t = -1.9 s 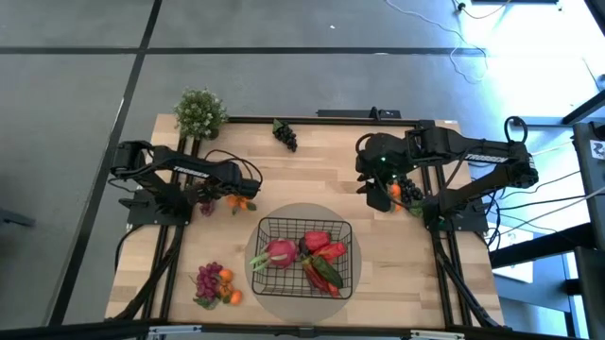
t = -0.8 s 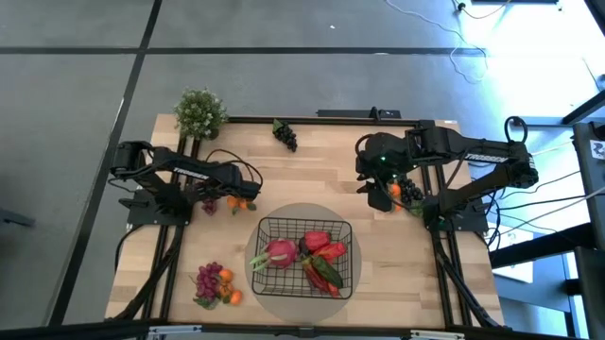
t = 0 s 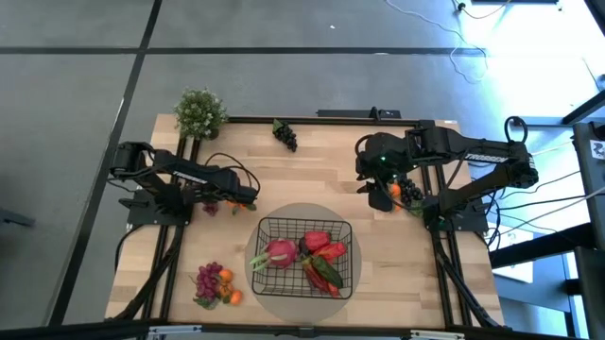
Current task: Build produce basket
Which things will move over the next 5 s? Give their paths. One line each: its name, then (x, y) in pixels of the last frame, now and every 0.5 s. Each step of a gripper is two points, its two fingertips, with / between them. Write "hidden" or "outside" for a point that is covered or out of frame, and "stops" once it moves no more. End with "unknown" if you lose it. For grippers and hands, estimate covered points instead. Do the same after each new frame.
purple grape bunch: (210, 201) (210, 201) (210, 201) (210, 200) hidden hidden (268, 192) (290, 225) (309, 242) (315, 244) (314, 244)
robot's left gripper: (198, 192)/(209, 192) (199, 191)/(211, 191) (202, 191)/(209, 191) (207, 191)/(207, 191) (216, 181)/(216, 181) (242, 174)/(242, 174) (268, 196)/(268, 196) (293, 223)/(293, 223) (314, 237)/(314, 237) (318, 235)/(318, 235) (318, 232)/(318, 233)
robot's right gripper: (358, 191)/(358, 181) (357, 191)/(357, 181) (357, 191)/(357, 181) (357, 191)/(357, 181) (357, 191)/(357, 181) (357, 191)/(357, 181) (354, 189)/(354, 179) (355, 191)/(355, 181) (368, 199)/(365, 188) stops

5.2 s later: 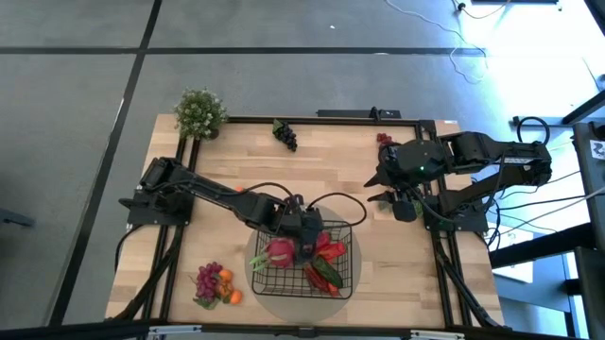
robot's left gripper: (315, 231)/(315, 233) (314, 228)/(314, 234) (293, 207)/(295, 212) (249, 202)/(253, 205) (229, 201)/(234, 203) (240, 194)/(245, 197) (245, 202)/(249, 204) stops
robot's right gripper: (368, 200)/(365, 189) (368, 200)/(365, 189) (379, 199)/(376, 188) stops

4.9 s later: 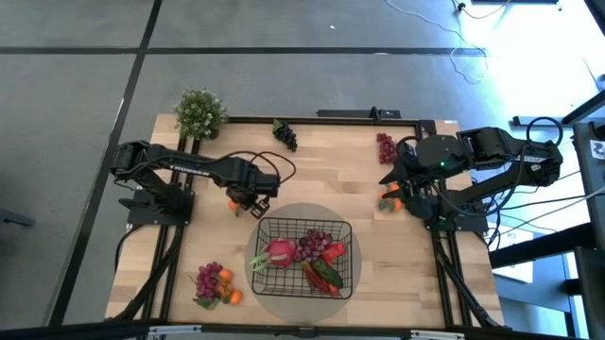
tangerine cluster with leaves: (240, 200) (240, 200) (240, 200) (241, 202) (240, 202) (240, 201) (242, 201) (248, 200) hidden (288, 239) (293, 260)
robot's left gripper: (244, 200)/(248, 203) (246, 200)/(250, 203) (246, 201)/(250, 204) (246, 199)/(250, 202) (246, 196)/(250, 198) (245, 197)/(247, 198) (246, 195)/(246, 195) (249, 194)/(249, 194) (261, 188)/(261, 188) (280, 215)/(280, 215) (292, 267)/(292, 267)
robot's right gripper: (382, 197)/(380, 186) (382, 197)/(380, 186) (382, 197)/(380, 186) (382, 197)/(380, 186) (382, 197)/(380, 186) (382, 197)/(380, 186) (382, 197)/(380, 186) (382, 197)/(380, 186) (383, 200)/(380, 189) (385, 204)/(381, 193) (390, 213)/(384, 202)

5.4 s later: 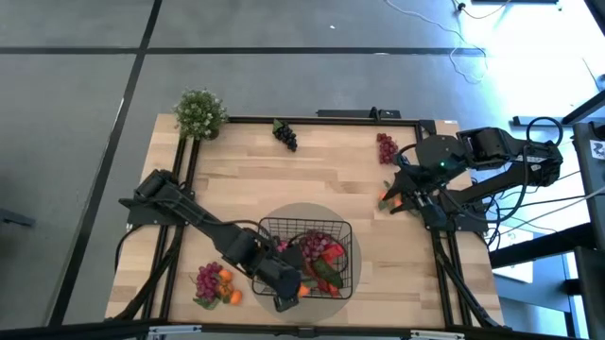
robot's left gripper: (295, 280)/(295, 280) (294, 282)/(294, 282) (294, 282)/(294, 283) (293, 277)/(295, 283) (298, 267)/(298, 268) (298, 266)/(298, 268) (286, 261)/(288, 267) (253, 264)/(256, 268) (211, 285)/(215, 288) (212, 292)/(215, 296) (217, 286)/(219, 291)

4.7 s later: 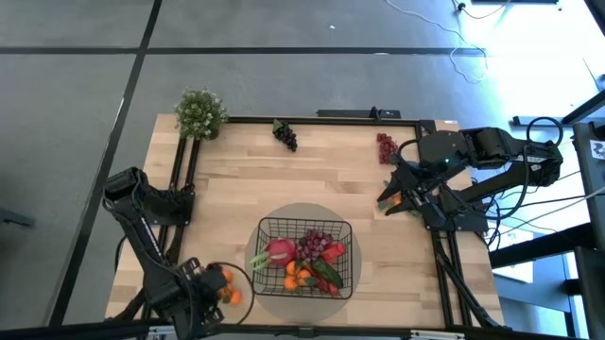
tangerine cluster with leaves: (227, 287) (228, 288) (228, 288) (228, 288) (229, 288) (227, 288) (229, 285) (249, 276) (269, 266) (276, 268) (278, 270)
robot's left gripper: (214, 292)/(216, 297) (219, 285)/(220, 290) (220, 286)/(221, 291) (221, 285)/(222, 290) (222, 287)/(223, 292) (225, 287)/(226, 287) (222, 290)/(222, 290) (231, 279)/(231, 279) (264, 269)/(264, 269) (273, 274)/(273, 274) (269, 276)/(269, 276)

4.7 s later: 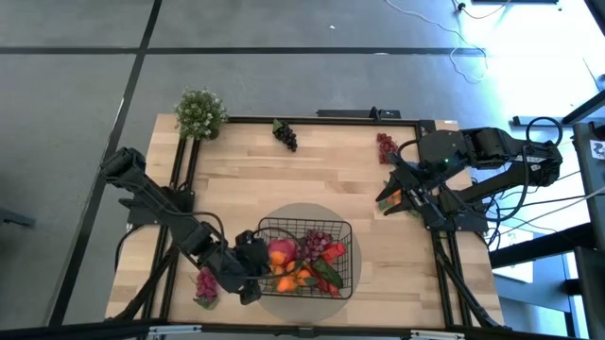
robot's left gripper: (272, 273)/(272, 273) (269, 278)/(269, 278) (268, 277)/(269, 282) (264, 273)/(265, 278) (245, 255)/(247, 260) (245, 225)/(249, 229) (247, 210)/(251, 214) stops
robot's right gripper: (383, 214)/(377, 203) (384, 214)/(377, 203) (384, 214)/(377, 203) (385, 214)/(378, 203) (386, 208)/(382, 196) (399, 183)/(401, 174) (401, 181)/(408, 174) (395, 188)/(403, 183) (385, 191)/(392, 187) stops

